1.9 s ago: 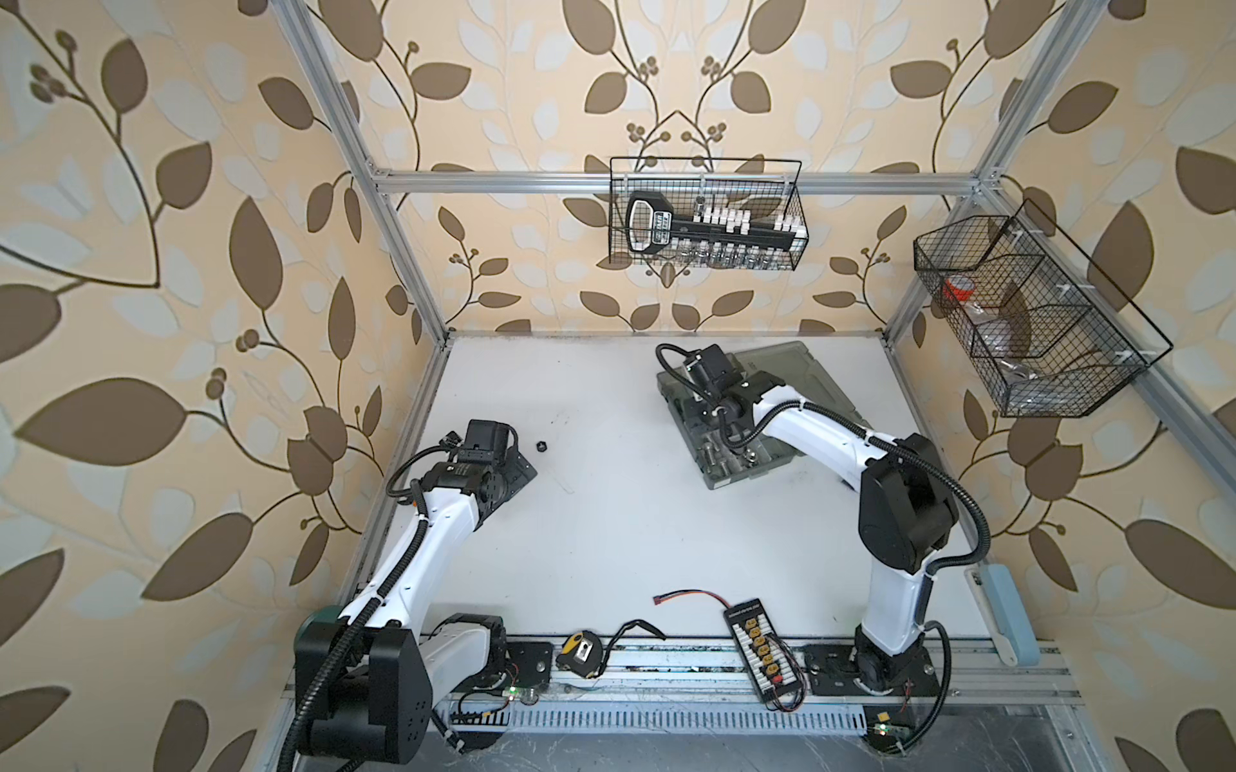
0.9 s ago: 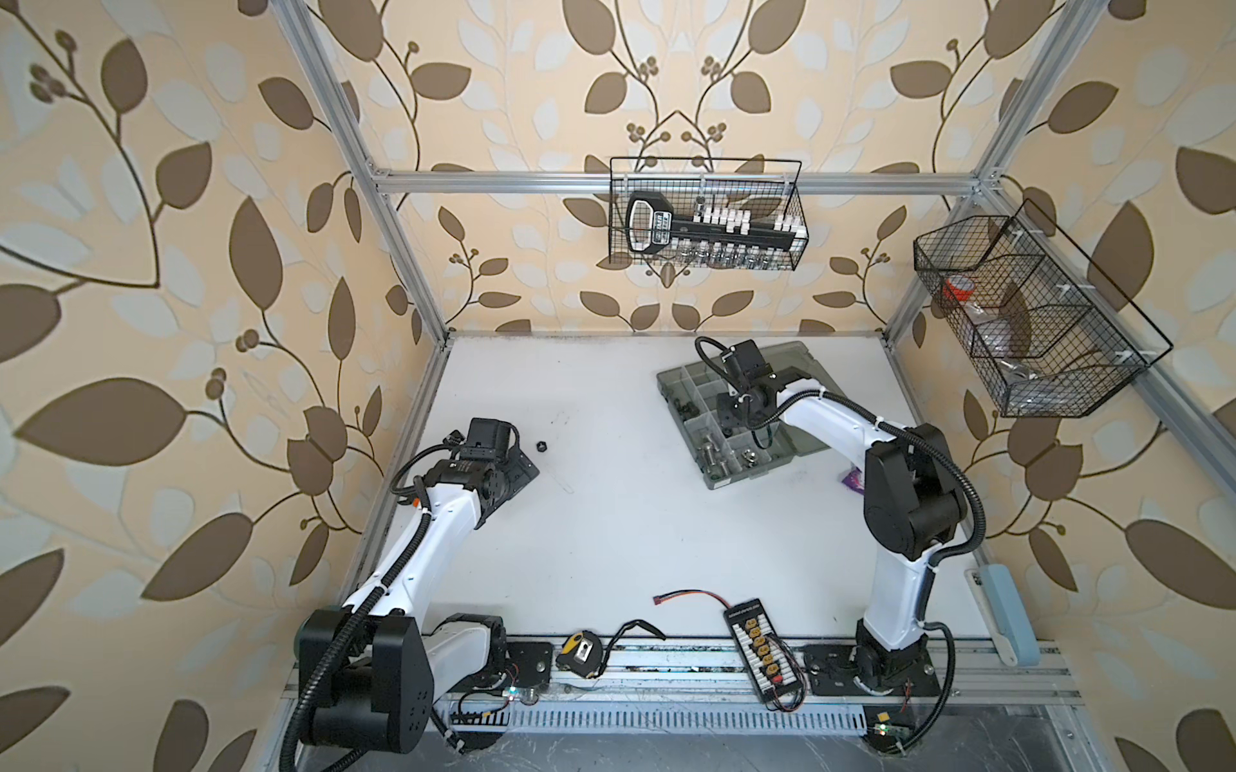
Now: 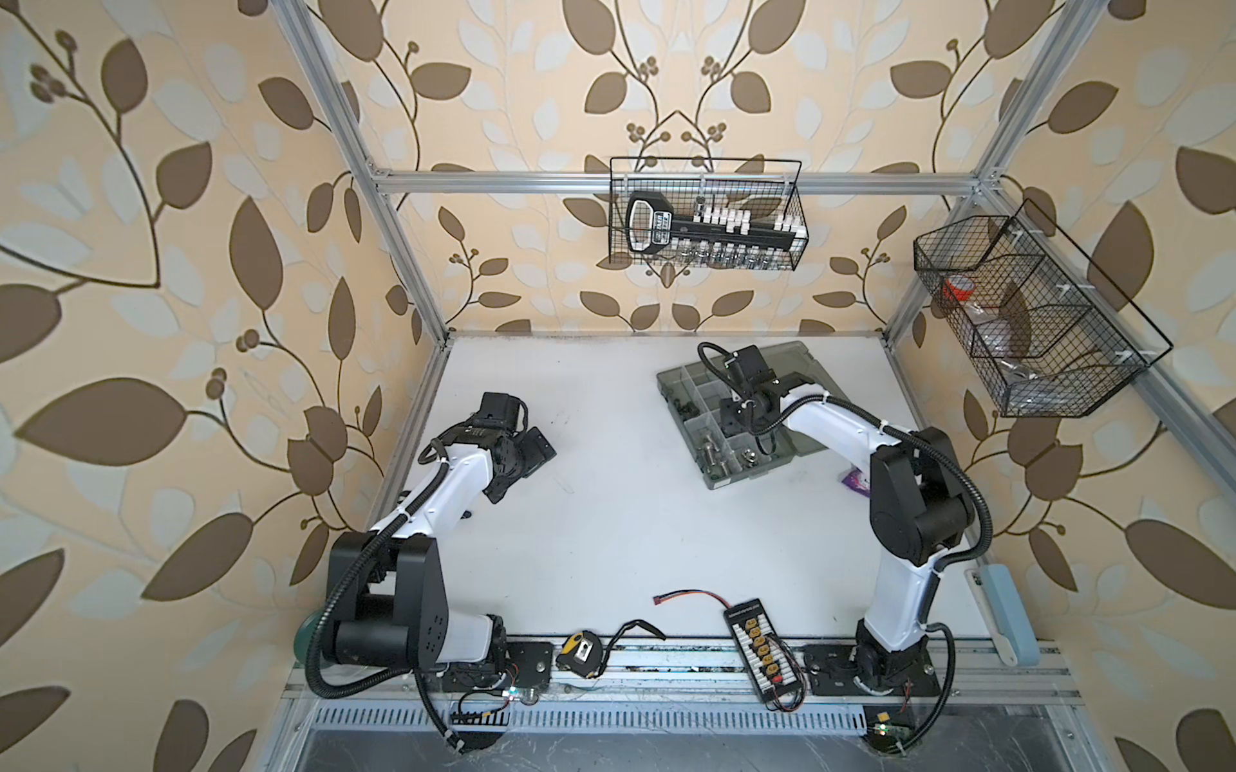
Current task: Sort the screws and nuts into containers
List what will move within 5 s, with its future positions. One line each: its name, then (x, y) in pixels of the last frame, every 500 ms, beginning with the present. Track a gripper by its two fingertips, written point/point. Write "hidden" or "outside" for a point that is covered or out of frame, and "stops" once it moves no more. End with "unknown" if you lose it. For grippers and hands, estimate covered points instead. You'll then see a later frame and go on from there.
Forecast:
robot's left gripper: (508, 484)/(546, 453) (532, 458)/(565, 441) (535, 453)/(563, 443) (538, 450)/(561, 444) (537, 449)/(554, 444) (537, 448)/(551, 443) (540, 445)/(549, 442) (549, 447)/(557, 445) (630, 417)/(638, 417) (712, 403)/(720, 403) (731, 413)/(739, 413)
robot's right gripper: (727, 421)/(747, 419) (738, 402)/(786, 400) (743, 404)/(792, 402) (744, 404)/(794, 402) (744, 404)/(794, 402) (745, 405)/(794, 404) (745, 406)/(795, 405) (749, 404)/(799, 404) (792, 417)/(841, 429) stops

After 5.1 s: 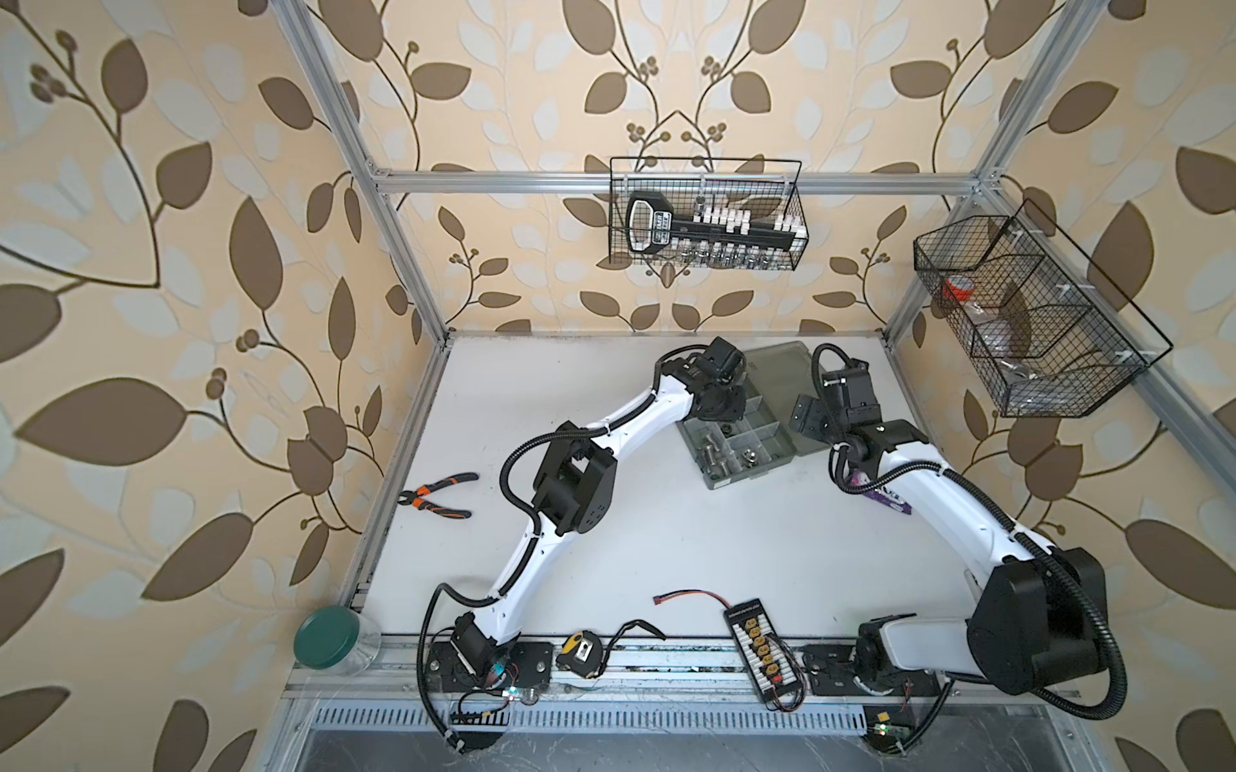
robot's left gripper: (732, 412)/(740, 413) (727, 413)/(744, 414) (696, 400)/(730, 403) (584, 404)/(632, 396) (482, 427)/(532, 406) (447, 457)/(497, 434) (459, 460)/(508, 444) (487, 452)/(535, 445) (496, 460)/(541, 455) stops
robot's right gripper: (800, 411)/(849, 427) (799, 410)/(848, 426) (805, 401)/(855, 419) (816, 400)/(866, 419) (833, 399)/(886, 421) (840, 418)/(894, 437) (831, 427)/(884, 444) (839, 430)/(890, 448) (835, 437)/(886, 454) (815, 443)/(863, 451) (802, 439)/(848, 440)

